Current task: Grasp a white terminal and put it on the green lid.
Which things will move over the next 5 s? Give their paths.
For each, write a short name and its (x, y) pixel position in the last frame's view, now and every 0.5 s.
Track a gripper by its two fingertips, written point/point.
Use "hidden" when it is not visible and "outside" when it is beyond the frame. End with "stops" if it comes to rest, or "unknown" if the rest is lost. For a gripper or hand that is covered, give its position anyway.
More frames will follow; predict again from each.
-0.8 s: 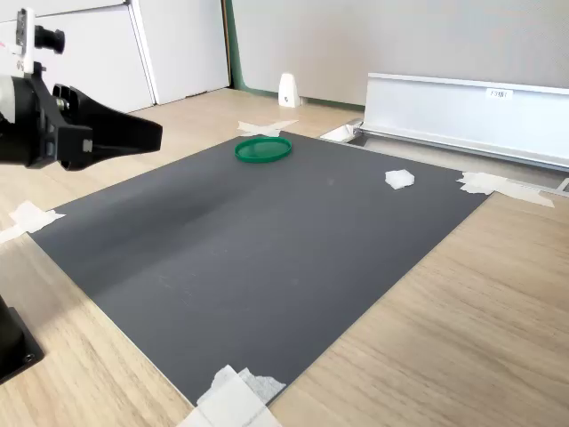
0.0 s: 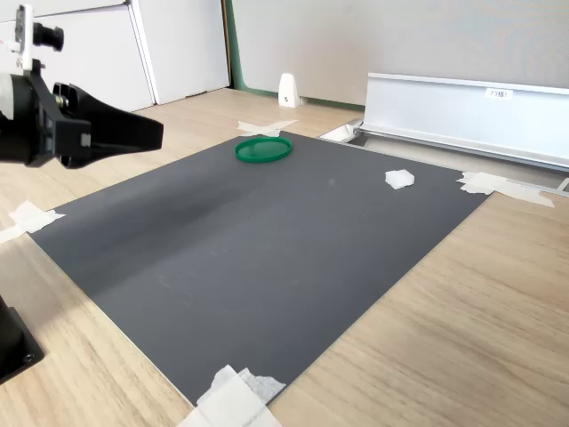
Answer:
black robot gripper: (161, 134)/(163, 138) (209, 88)/(213, 91) (255, 46)/(259, 48) (288, 22)/(295, 20) (323, 4)/(333, 3) (342, 33)/(399, 21) (363, 46)/(438, 26) (376, 78)/(439, 56) (373, 140)/(424, 118) (372, 180)/(424, 163) (372, 191)/(424, 175)

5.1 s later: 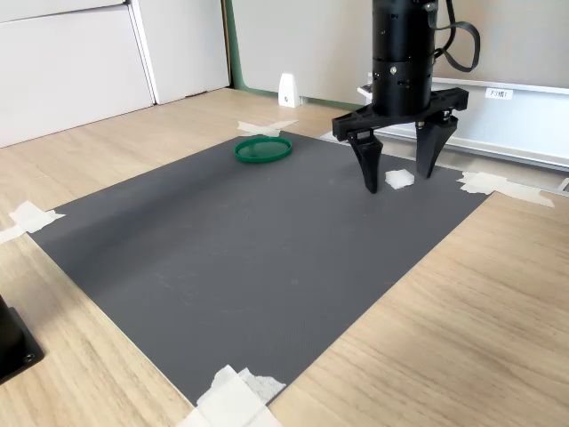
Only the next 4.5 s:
white terminal block: (399, 179) (396, 181) (382, 109) (272, 59) (239, 69) (251, 109) (256, 130) (260, 147) stops
black robot gripper: (373, 193)/(424, 178) (382, 191)/(406, 185) (368, 119)/(397, 114) (259, 68)/(286, 62) (228, 79)/(252, 73) (240, 118)/(264, 111) (243, 137)/(271, 129) (242, 124)/(274, 114) outside outside

